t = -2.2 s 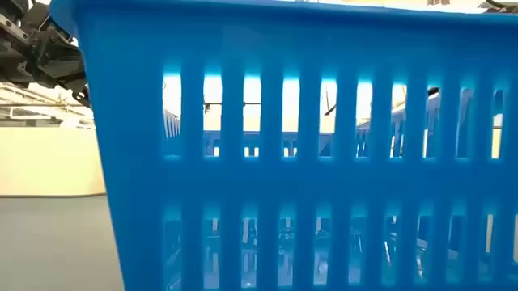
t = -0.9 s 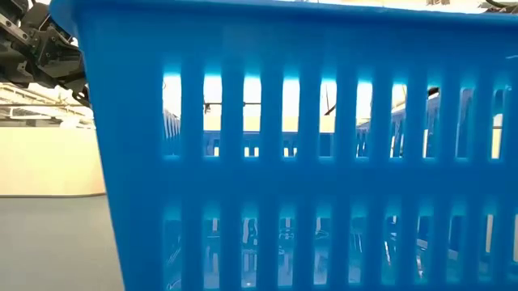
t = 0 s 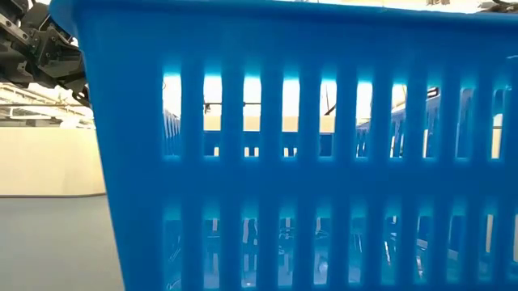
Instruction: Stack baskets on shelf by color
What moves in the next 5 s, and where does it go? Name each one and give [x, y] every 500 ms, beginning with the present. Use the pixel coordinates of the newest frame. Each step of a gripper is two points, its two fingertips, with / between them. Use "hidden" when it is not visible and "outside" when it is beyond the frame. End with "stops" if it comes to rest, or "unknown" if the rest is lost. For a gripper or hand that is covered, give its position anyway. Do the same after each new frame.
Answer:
left gripper: [121, 113]/[139, 89] [121, 113]/[139, 89] [121, 113]/[139, 89] [121, 113]/[139, 89] [124, 108]/[140, 84] [135, 87]/[145, 64] [144, 79]/[152, 58] [158, 80]/[157, 59] [173, 82]/[160, 63] [174, 78]/[168, 60] [165, 74]/[175, 57]
right gripper: [417, 87]/[433, 101] [400, 87]/[425, 103] [393, 92]/[421, 106] [394, 93]/[423, 105] [409, 81]/[432, 96] [386, 99]/[412, 114] [384, 108]/[410, 117] [380, 112]/[406, 120] [376, 115]/[401, 122] [378, 117]/[401, 124] [380, 117]/[403, 123]

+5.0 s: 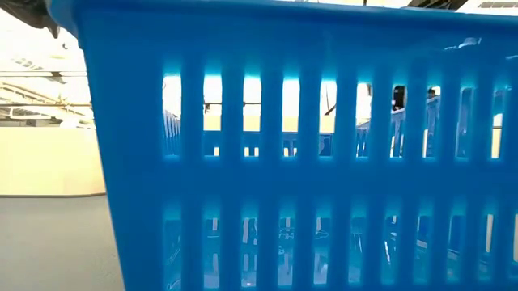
dark brown slotted basket: hidden hidden hidden hidden [372, 91] [323, 71] [310, 96] [310, 101] stops
left gripper: [165, 74]/[175, 57] [175, 82]/[184, 64] [181, 87]/[190, 69] [181, 84]/[190, 66] [178, 77]/[188, 60] [173, 72]/[186, 57] stops
right gripper: [380, 117]/[403, 123] [380, 119]/[399, 123] [381, 120]/[394, 123] [382, 110]/[390, 112] [363, 81]/[371, 83] [322, 58]/[330, 60] [314, 77]/[323, 78] [308, 74]/[326, 74] [294, 65]/[318, 65] [264, 74]/[288, 68] [267, 102]/[292, 99]

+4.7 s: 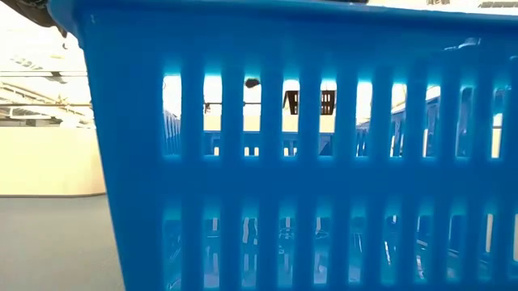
dark brown slotted basket: hidden hidden hidden hidden hidden [233, 87] hidden [307, 80] [309, 89] [310, 94] [310, 94]
right gripper: [251, 85]/[275, 75] [278, 113]/[303, 115] [270, 119]/[296, 121] [263, 117]/[275, 120] [263, 103]/[273, 105] [261, 79]/[270, 82] [279, 44]/[288, 47] [310, 65]/[319, 67] [310, 73]/[319, 74] [304, 74]/[325, 74] [304, 71]/[325, 72]

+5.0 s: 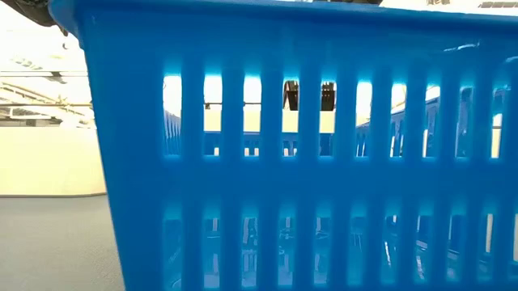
left gripper: [173, 72]/[186, 57] [173, 72]/[186, 57] [173, 72]/[186, 57] [174, 73]/[186, 57] [177, 77]/[188, 60] [180, 81]/[189, 63] [172, 85]/[183, 69] [148, 91]/[165, 79] [132, 95]/[153, 88] [129, 99]/[153, 93] [127, 103]/[152, 99]
right gripper: [304, 71]/[325, 72] [307, 68]/[329, 69] [310, 65]/[333, 67] [312, 64]/[336, 65] [315, 66]/[339, 68] [317, 69]/[342, 70] [317, 69]/[341, 70] [312, 65]/[336, 67] stops

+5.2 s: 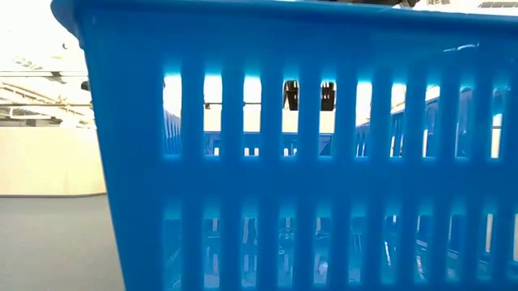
left gripper: [125, 105]/[151, 101] [128, 112]/[152, 108] [134, 117]/[157, 114] [144, 125]/[166, 123] [151, 132]/[173, 130] [152, 133]/[170, 131] [153, 129]/[164, 127] [150, 121]/[160, 120] [156, 103]/[166, 100] [159, 95]/[168, 92] [161, 90]/[170, 87]

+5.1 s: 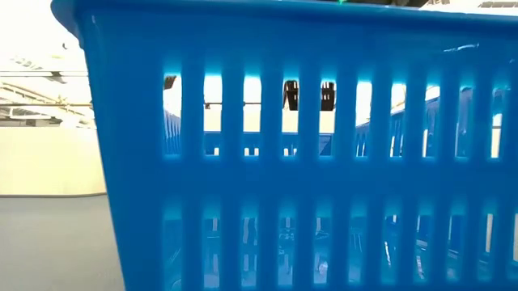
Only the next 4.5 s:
left gripper: [161, 89]/[170, 86] [186, 76]/[194, 73] [207, 78]/[216, 75] [206, 73]/[217, 70] [197, 60]/[212, 57] [194, 57]/[210, 53] stops
right gripper: [306, 58]/[330, 60] [267, 43]/[291, 45] [257, 46]/[279, 48] [267, 49]/[287, 51] [290, 58]/[307, 59] [304, 71]/[318, 72] [306, 73]/[321, 74] [312, 62]/[330, 64] [330, 57]/[350, 60] [352, 58]/[374, 62]

